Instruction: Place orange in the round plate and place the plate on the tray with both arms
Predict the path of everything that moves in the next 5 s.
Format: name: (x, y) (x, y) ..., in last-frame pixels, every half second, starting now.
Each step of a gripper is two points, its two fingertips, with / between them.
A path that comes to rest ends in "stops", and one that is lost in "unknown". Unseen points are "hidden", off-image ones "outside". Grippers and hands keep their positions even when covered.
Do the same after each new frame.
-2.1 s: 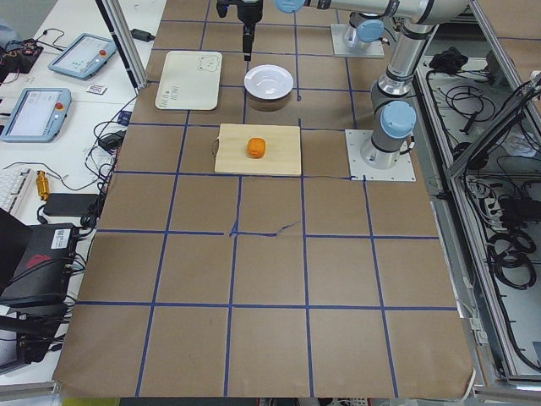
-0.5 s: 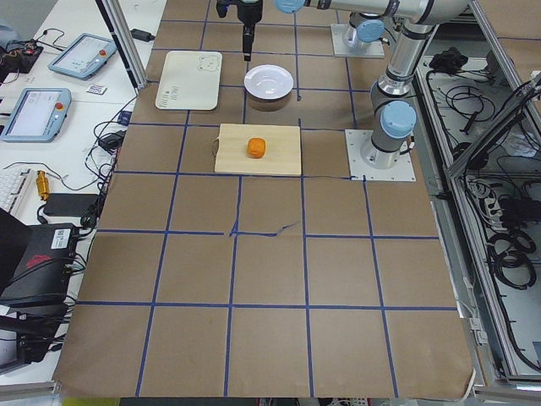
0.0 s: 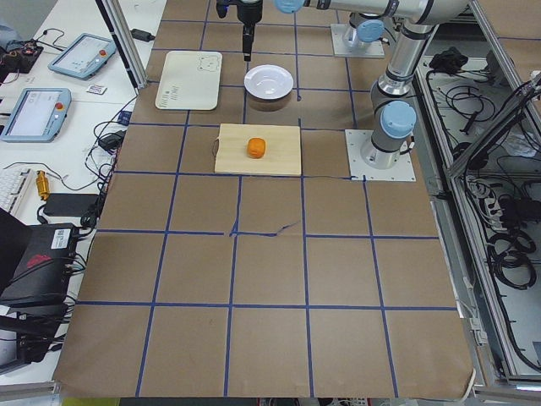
orange: (256, 148) (256, 148) (256, 148) (256, 149) (256, 149) (255, 149) (254, 143) (260, 109) (267, 76) stops
robot's left gripper: (249, 63)/(251, 46) (249, 64)/(251, 48) (251, 80)/(252, 64) (257, 124)/(258, 109) (260, 146)/(263, 132) (257, 153)/(260, 141) (256, 146)/(258, 137) (259, 110)/(260, 100) (271, 80)/(270, 70) (274, 79)/(274, 68) (251, 74)/(250, 57)

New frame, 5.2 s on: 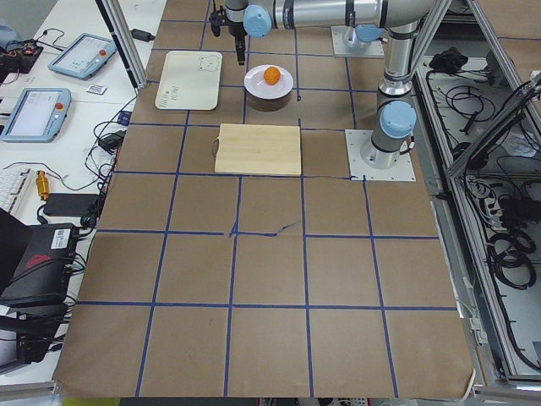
orange: (271, 75) (271, 75) (271, 75) (271, 75) (271, 75) (271, 75) (266, 78) (260, 81) (253, 84) (250, 80) (228, 71)
white round plate: (269, 82) (269, 82) (269, 82) (269, 82) (269, 82) (269, 82) (267, 81) (264, 80) (262, 79) (253, 72) (232, 64)
robot's left gripper: (244, 67)/(242, 49) (249, 50)/(248, 32) (253, 56)/(254, 40) (253, 60)/(254, 43) stops
robot's right gripper: outside (245, 16)/(247, 7) (243, 45)/(245, 39) (247, 63)/(247, 60) (251, 72)/(250, 70) (256, 77)/(255, 74) (259, 80)/(257, 77) (260, 80)/(260, 79) (252, 74)/(251, 73) (244, 66)/(243, 65) (227, 50)/(227, 50)

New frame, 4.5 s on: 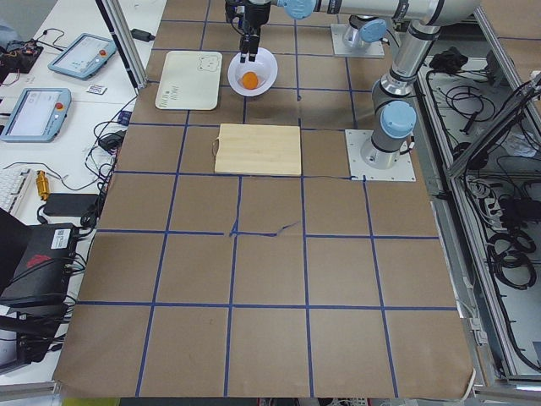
orange: (249, 80) (227, 71) (205, 61) (196, 65) (191, 73) (188, 78) stops
white round plate: (253, 72) (231, 63) (210, 55) (201, 59) (195, 67) (191, 72) stops
robot's right gripper: (243, 65)/(243, 65) (226, 50)/(226, 50) (200, 46)/(200, 47) (187, 53)/(186, 53) (183, 62)/(183, 62) (184, 67)/(184, 67) (184, 66)/(183, 67) (179, 50)/(179, 49) (190, 32)/(191, 28) (217, 13)/(219, 6) outside

